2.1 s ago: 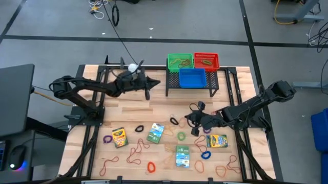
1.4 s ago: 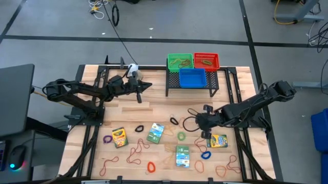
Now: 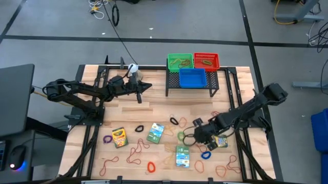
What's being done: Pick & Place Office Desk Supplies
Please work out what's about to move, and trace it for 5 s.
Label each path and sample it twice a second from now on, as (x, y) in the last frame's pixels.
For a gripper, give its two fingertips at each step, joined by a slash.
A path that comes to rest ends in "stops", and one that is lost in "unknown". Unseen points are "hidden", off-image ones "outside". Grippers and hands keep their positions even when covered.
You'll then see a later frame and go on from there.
green and yellow crayon box: (182, 156) (182, 156) (182, 156) (182, 155) (180, 153) (176, 150) (174, 142) (173, 129) (171, 127) (170, 123) (174, 109)
robot's left gripper: (152, 85)/(152, 85) (152, 84)/(152, 85) (152, 85)/(153, 85) (152, 84)/(152, 85) (152, 85)/(152, 85) (154, 90)/(154, 90) (156, 113)/(156, 114) (161, 117)/(160, 126) (169, 121)/(168, 130) (169, 122)/(168, 125) (171, 109)/(171, 112)
robot's right gripper: (199, 142)/(197, 137) (191, 150)/(190, 145) (192, 166)/(190, 159) (189, 166)/(186, 159) (183, 161)/(183, 161) (178, 153)/(178, 153) (178, 139)/(178, 139) (178, 127)/(178, 127) (175, 125)/(175, 125) (175, 121)/(176, 119) (180, 111)/(183, 103)

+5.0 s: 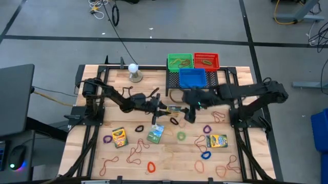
green and yellow crayon box: (174, 109) (173, 105) (172, 100) (171, 96) (183, 83) (197, 71) (199, 72) (198, 74) stops
robot's left gripper: (171, 109)/(171, 112) (173, 102)/(173, 105) (173, 100)/(172, 102) (173, 98)/(172, 102) (173, 91)/(173, 100) (174, 93)/(173, 101) (174, 94)/(173, 103) (174, 95)/(173, 103) stops
robot's right gripper: (180, 111)/(183, 103) (176, 101)/(179, 92) (175, 101)/(177, 94) (175, 101)/(177, 97) (186, 84)/(189, 82) (197, 68)/(201, 68) (200, 69)/(204, 69) (198, 72)/(201, 71) stops

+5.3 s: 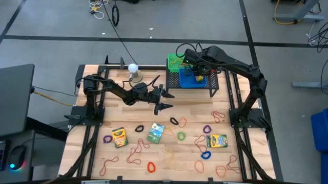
robot's left gripper: (174, 98)/(173, 106) (174, 98)/(173, 106) (174, 98)/(173, 106) (174, 98)/(173, 106) (174, 98)/(173, 107) (174, 100)/(173, 104) (176, 103)/(176, 105) (166, 105)/(166, 106) (163, 110)/(163, 110) (162, 110)/(162, 111) (161, 114)/(161, 114)
robot's right gripper: (198, 74)/(202, 73) (197, 74)/(201, 74) (198, 73)/(201, 73) (197, 74)/(202, 73) (198, 71)/(205, 69) (206, 67)/(209, 65) (193, 83)/(193, 83) (181, 107)/(181, 107) (181, 116)/(181, 116) stops

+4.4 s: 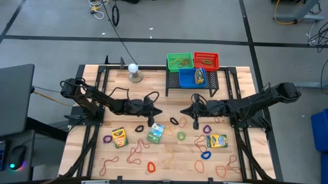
small orange rubber band: (182, 122) (182, 122) (182, 122) (182, 122) (182, 122) (182, 122) (182, 122) (182, 122) (182, 119) (181, 115) (180, 111)
robot's left gripper: (162, 111)/(162, 111) (161, 112)/(161, 112) (155, 123)/(155, 124) (145, 122)/(145, 123) (141, 128)/(141, 128) (144, 121)/(144, 121) (148, 120)/(148, 120) (150, 115)/(150, 115) (149, 114)/(150, 114) (149, 113)/(149, 113) (149, 111)/(149, 112)
robot's right gripper: (180, 112)/(180, 112) (181, 114)/(181, 114) (185, 110)/(185, 110) (185, 111)/(185, 111) (184, 112)/(184, 112) (184, 120)/(184, 120) (183, 121)/(184, 118) (183, 118)/(183, 117) (182, 119)/(184, 115) (182, 121)/(182, 121) (181, 106)/(181, 106)

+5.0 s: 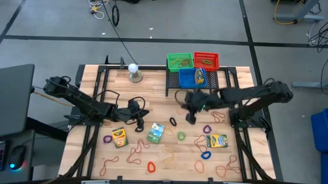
small orange rubber band: (180, 111) (181, 94) (182, 76) (183, 62) stops
robot's right gripper: (181, 106)/(181, 106) (182, 58)/(182, 58) (182, 57)/(183, 56) (184, 55)/(188, 52) (188, 76)/(188, 76) (186, 112)/(186, 112) (201, 129)/(201, 129) (209, 133)/(209, 132) (207, 129)/(210, 126) (208, 127)/(208, 126) (202, 126)/(202, 125)

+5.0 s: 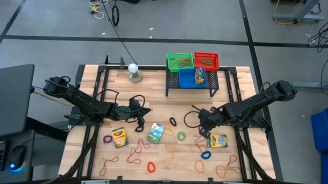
purple hair tie: (202, 130) (193, 120) hidden (203, 56) (203, 59) (203, 62) stops
robot's left gripper: (151, 110)/(151, 110) (151, 110)/(151, 110) (151, 110)/(151, 110) (151, 110)/(151, 110) (151, 110)/(151, 110) (151, 110)/(151, 110) (151, 110)/(151, 110) (152, 108)/(152, 108) (156, 112)/(156, 112) (157, 127)/(157, 127) (160, 133)/(160, 133)
robot's right gripper: (202, 126)/(202, 125) (193, 116)/(193, 116) (191, 81)/(191, 81) (207, 54)/(208, 54) (205, 58)/(206, 58) (207, 58)/(211, 56) (207, 66)/(207, 65) (197, 97)/(197, 97) (194, 114)/(194, 114) (193, 116)/(193, 116) (192, 117)/(192, 117)

